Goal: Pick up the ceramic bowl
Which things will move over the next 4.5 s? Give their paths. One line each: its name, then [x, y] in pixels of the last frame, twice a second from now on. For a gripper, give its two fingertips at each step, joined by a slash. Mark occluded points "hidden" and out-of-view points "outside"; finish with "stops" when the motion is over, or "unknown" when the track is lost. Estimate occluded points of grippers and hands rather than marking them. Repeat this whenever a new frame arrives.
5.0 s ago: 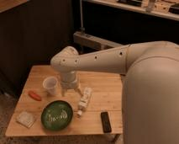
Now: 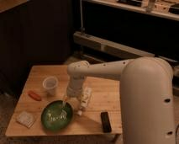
green ceramic bowl: [57, 116] [57, 116] [57, 116] [57, 116] [57, 116] [57, 116] [53, 116] [54, 113] [55, 111] [55, 110]
white plastic bottle: [85, 100] [84, 100] [83, 98] [85, 96] stops
robot's right gripper: [63, 104]/[79, 103] [63, 105]/[79, 105] [63, 105]/[79, 105] [61, 106]/[76, 105] [60, 108]/[75, 105] [62, 109]/[72, 107] [67, 109]/[68, 109] [67, 107]/[69, 106] [69, 104]/[70, 104] [68, 101]/[70, 100]

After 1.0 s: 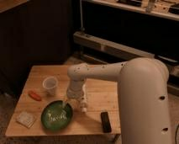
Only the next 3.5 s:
green ceramic bowl: [57, 116] [57, 116] [57, 116] [57, 116] [53, 116] [54, 113] [55, 111] [55, 110]
robot's right gripper: [63, 105]/[79, 105] [61, 106]/[76, 105] [60, 108]/[75, 105] [62, 109]/[72, 107] [67, 109]/[68, 109] [67, 107]/[69, 106] [69, 104]/[70, 104] [68, 101]/[70, 100]

